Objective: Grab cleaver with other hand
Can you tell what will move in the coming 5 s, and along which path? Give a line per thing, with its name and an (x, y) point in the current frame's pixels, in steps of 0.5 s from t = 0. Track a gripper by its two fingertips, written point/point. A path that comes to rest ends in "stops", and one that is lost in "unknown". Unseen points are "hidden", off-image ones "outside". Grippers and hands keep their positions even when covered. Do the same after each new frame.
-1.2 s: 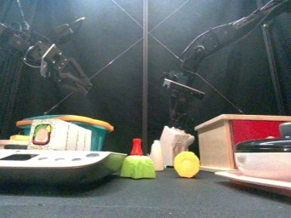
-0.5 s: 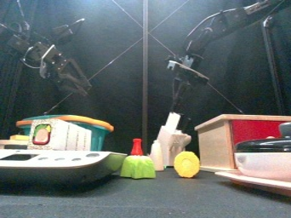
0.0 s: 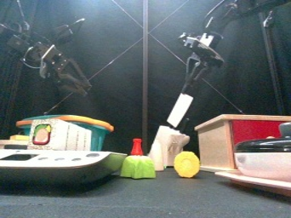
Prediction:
white cleaver with black handle: (182, 105) (176, 78) (168, 76) (154, 68) (143, 65) (137, 67) (137, 67) (137, 67) (135, 69) (133, 71) (130, 66)
left gripper: (91, 86)/(86, 94) (90, 81)/(86, 91) (91, 67)/(90, 82) (92, 58)/(93, 76) (100, 56)/(101, 75) (108, 66)/(106, 81) (116, 42)/(105, 44) (109, 12)/(98, 15) (103, 8)/(93, 11) (99, 11)/(89, 13) (99, 20)/(97, 30)
right gripper: (189, 83)/(191, 85) (192, 57)/(194, 60) (188, 57)/(189, 60) (178, 51)/(179, 54) (169, 48)/(170, 51) (163, 49)/(165, 52) (163, 49)/(165, 52) (163, 49)/(165, 52) (161, 51)/(163, 54) (159, 53)/(161, 56) (157, 48)/(159, 51)

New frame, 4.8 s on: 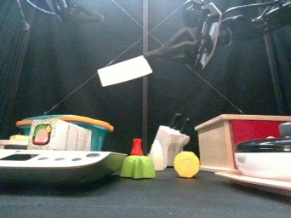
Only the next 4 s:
white cleaver with black handle: (131, 69) (128, 60) (127, 51) (126, 50) (126, 49) (124, 54) (123, 57) (118, 65) (111, 74)
left gripper: (103, 18)/(95, 20) (93, 25)/(100, 47) (93, 38)/(97, 57) (95, 43)/(97, 58) (98, 49)/(97, 58) (102, 56)/(100, 59) (102, 59)/(100, 60) (97, 65)/(94, 67) (89, 72)/(87, 74)
right gripper: (158, 51)/(159, 54) (156, 43)/(158, 46) (155, 38)/(156, 41) (155, 36)/(156, 39) (154, 36)/(155, 39) (153, 41)/(154, 44) (152, 45)/(153, 48) (150, 56)/(156, 58) (148, 69)/(159, 70)

